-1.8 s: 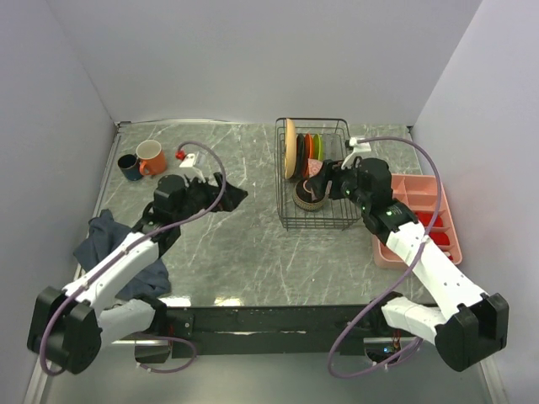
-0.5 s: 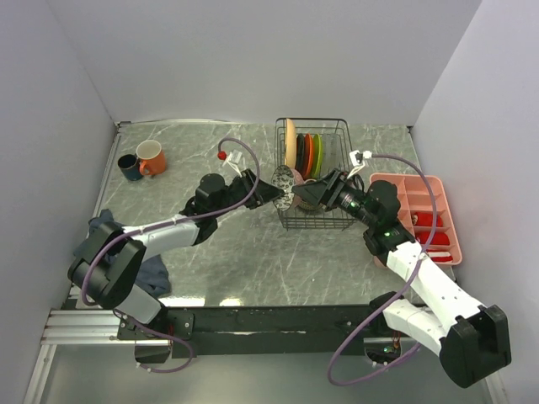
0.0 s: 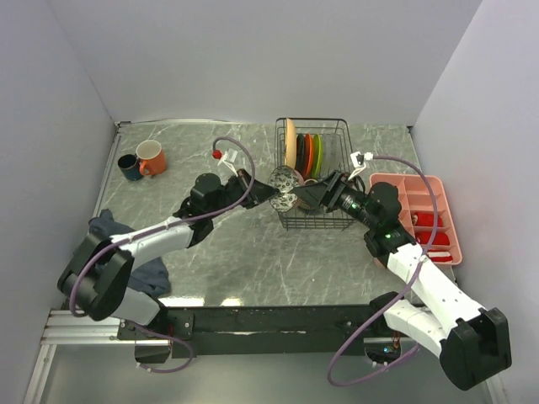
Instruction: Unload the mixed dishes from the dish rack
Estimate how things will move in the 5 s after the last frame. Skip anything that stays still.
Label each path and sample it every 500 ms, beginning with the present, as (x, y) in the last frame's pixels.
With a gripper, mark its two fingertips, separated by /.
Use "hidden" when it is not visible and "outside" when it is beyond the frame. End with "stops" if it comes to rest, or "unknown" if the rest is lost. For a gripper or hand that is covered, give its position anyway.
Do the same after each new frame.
floral patterned pink bowl: (286, 188) (245, 178) (205, 162) (195, 159) stops
dark bowl with beige interior: (309, 194) (309, 194) (309, 194) (309, 194) (309, 194) (309, 194) (309, 194) (309, 194) (308, 194) (298, 194) (298, 194)
robot's left gripper: (277, 190)/(278, 190) (233, 183)/(234, 182) (189, 168)/(189, 168) (182, 168)/(182, 167) (180, 171)/(187, 165) (171, 176)/(190, 160) (173, 185)/(200, 177) (161, 204)/(189, 201) (163, 204)/(192, 201) (167, 204)/(196, 202) (169, 205)/(198, 203)
robot's right gripper: (294, 187)/(304, 188) (297, 192)/(313, 190) (307, 198)/(328, 195) (318, 203)/(342, 201) (320, 205)/(344, 204) (320, 201)/(343, 203) (320, 187)/(341, 196) (314, 182)/(334, 193) (303, 186)/(323, 193) (292, 191)/(312, 196) (298, 184)/(314, 198)

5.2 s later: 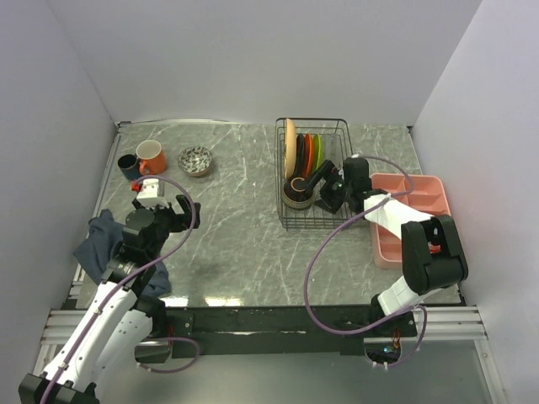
dark bowl with beige interior: (298, 194) (298, 194) (298, 194) (298, 194) (298, 194) (299, 193) (300, 193) (303, 195) (306, 196) (307, 198) (311, 199)
robot's right gripper: (299, 185)/(314, 202) (301, 187)/(314, 206) (299, 187)/(312, 206) (298, 187)/(311, 208) (300, 185)/(310, 207) (301, 184)/(310, 206) (303, 185)/(310, 205) (309, 188)/(316, 206) (311, 190)/(320, 206) (311, 190)/(326, 203) (312, 189)/(330, 196)

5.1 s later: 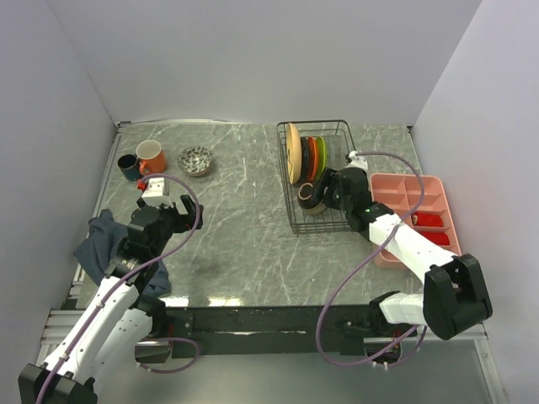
dark bowl with beige interior: (312, 199) (316, 198) (318, 196) hidden (271, 182) (249, 195) (238, 205) (232, 209) (229, 211) (226, 213) (216, 183)
robot's left gripper: (173, 207)/(201, 205) (175, 207)/(203, 206) (176, 208)/(203, 207) (180, 211)/(207, 210) (183, 200)/(210, 195) (180, 189)/(206, 179) (192, 195)/(216, 183) (204, 207)/(224, 197) (214, 215)/(222, 212) (213, 216)/(214, 216) (203, 185)/(205, 184)
robot's right gripper: (312, 189)/(332, 194) (313, 189)/(335, 187) (310, 188)/(333, 181) (290, 188)/(309, 172) (257, 199)/(267, 181) (238, 211)/(244, 196) (226, 219)/(231, 204) (225, 223)/(227, 207) (222, 229)/(222, 214) (222, 232)/(220, 218) (229, 238)/(230, 218)

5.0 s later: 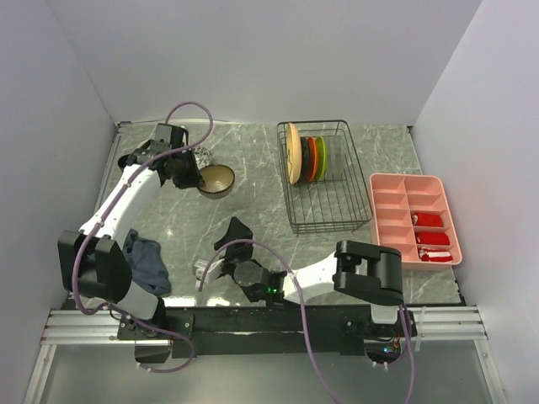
dark bowl with beige interior: (216, 181) (197, 158) stops
robot's left gripper: (202, 183)/(203, 183) (182, 162)/(183, 162) (182, 164)/(183, 163) (182, 155)/(183, 155) (179, 160)/(186, 156) (176, 158)/(185, 153) (177, 156)/(179, 155) (178, 157)/(178, 157) (175, 166)/(184, 159) (173, 170)/(199, 161) (155, 195)/(184, 189)
robot's right gripper: (230, 238)/(232, 218) (241, 244)/(254, 220) (277, 214)/(305, 199) (310, 218)/(339, 211) (316, 219)/(345, 214) (315, 220)/(344, 215) (317, 222)/(346, 218) (317, 222)/(346, 218) (317, 221)/(346, 217) (323, 185)/(354, 186) (309, 152)/(339, 154)

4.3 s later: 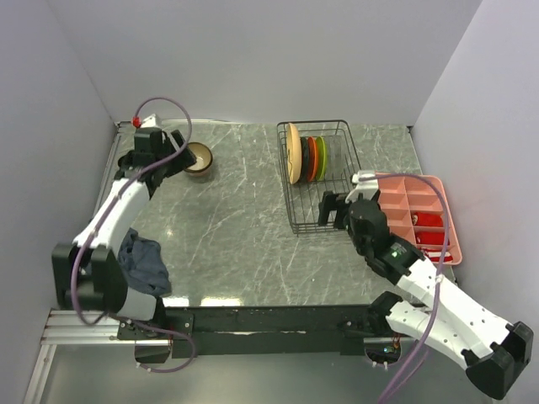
large pale yellow plate: (294, 153) (294, 153) (294, 153) (294, 153) (293, 153) (291, 154) (287, 148) (282, 138) (270, 144) (262, 184) (254, 196)
robot's left gripper: (173, 167)/(194, 157) (167, 185)/(196, 180) (148, 214)/(177, 205) (148, 211)/(177, 203) (147, 211)/(176, 202) (148, 211)/(178, 203) (149, 211)/(178, 203) (150, 210)/(180, 203) (177, 204)/(203, 198) (200, 199)/(221, 193) (214, 210)/(230, 202)
robot's right gripper: (321, 203)/(351, 201) (315, 158)/(346, 160) (298, 145)/(324, 146) (289, 144)/(310, 145) (292, 147)/(300, 147) (300, 147)/(303, 147) (294, 134)/(296, 133) (290, 130)/(292, 130) (295, 139)/(298, 139) (288, 180)/(291, 180) (281, 193)/(283, 193)

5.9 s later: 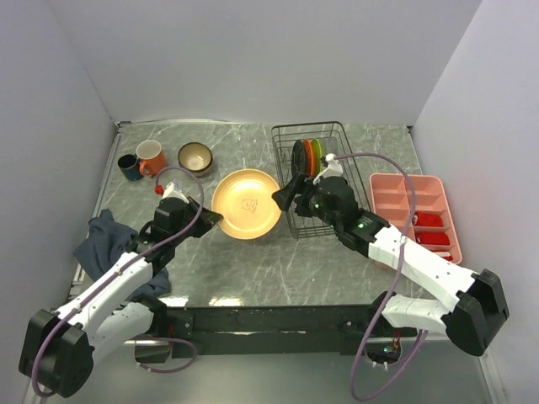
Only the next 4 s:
large pale yellow plate: (247, 204) (226, 208) (215, 206) stops
robot's left gripper: (220, 216)/(220, 216) (203, 222)/(203, 222) (191, 218)/(191, 218) (186, 220)/(198, 210) (168, 210)/(192, 196) (167, 210)/(196, 205) (168, 217)/(196, 213) (160, 212)/(188, 206) (159, 205)/(189, 200)
robot's right gripper: (274, 194)/(294, 198) (287, 197)/(312, 200) (297, 200)/(323, 202) (300, 199)/(326, 202) (304, 179)/(332, 184) (302, 160)/(331, 163) (323, 151)/(346, 155) (334, 153)/(351, 156) (303, 145)/(319, 146)

